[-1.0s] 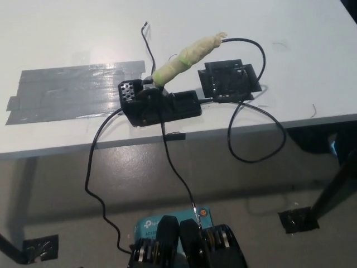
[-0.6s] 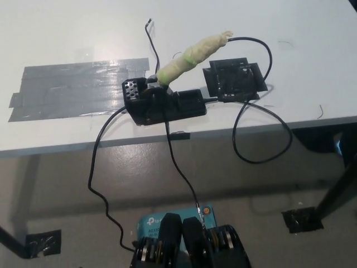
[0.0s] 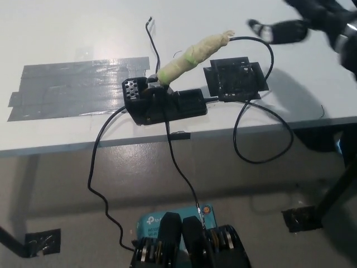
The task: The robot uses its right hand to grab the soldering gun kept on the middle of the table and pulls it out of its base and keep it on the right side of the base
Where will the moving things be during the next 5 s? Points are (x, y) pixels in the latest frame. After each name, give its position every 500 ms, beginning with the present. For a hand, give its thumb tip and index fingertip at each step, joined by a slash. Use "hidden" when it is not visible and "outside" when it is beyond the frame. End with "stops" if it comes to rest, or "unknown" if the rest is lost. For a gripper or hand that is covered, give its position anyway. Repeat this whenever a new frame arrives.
tape-wrapped soldering iron: (191, 59) (191, 59) (191, 59) (192, 60) (193, 61) (194, 61) (216, 37) (248, 6) (256, 17) (261, 90) (263, 100)
right robot hand: (249, 22)/(271, 0) (200, 21)/(204, 0) (204, 55)/(176, 36) (209, 59)/(189, 44) (209, 61)/(196, 47) (211, 61)/(201, 47) (242, 38)/(234, 27) (285, 11)/(281, 2) (287, 25)/(288, 7) (282, 97)/(285, 83) (280, 123)/(282, 88)

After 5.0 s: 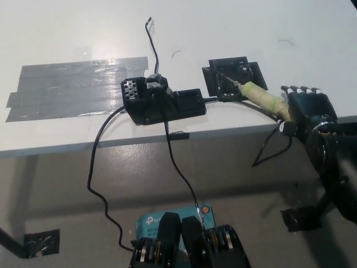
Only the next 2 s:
tape-wrapped soldering iron: (263, 100) (269, 106) (274, 111) (273, 111) (263, 110)
right robot hand: (280, 123)/(282, 88) (295, 109)/(297, 72) (356, 92)/(340, 63) outside outside

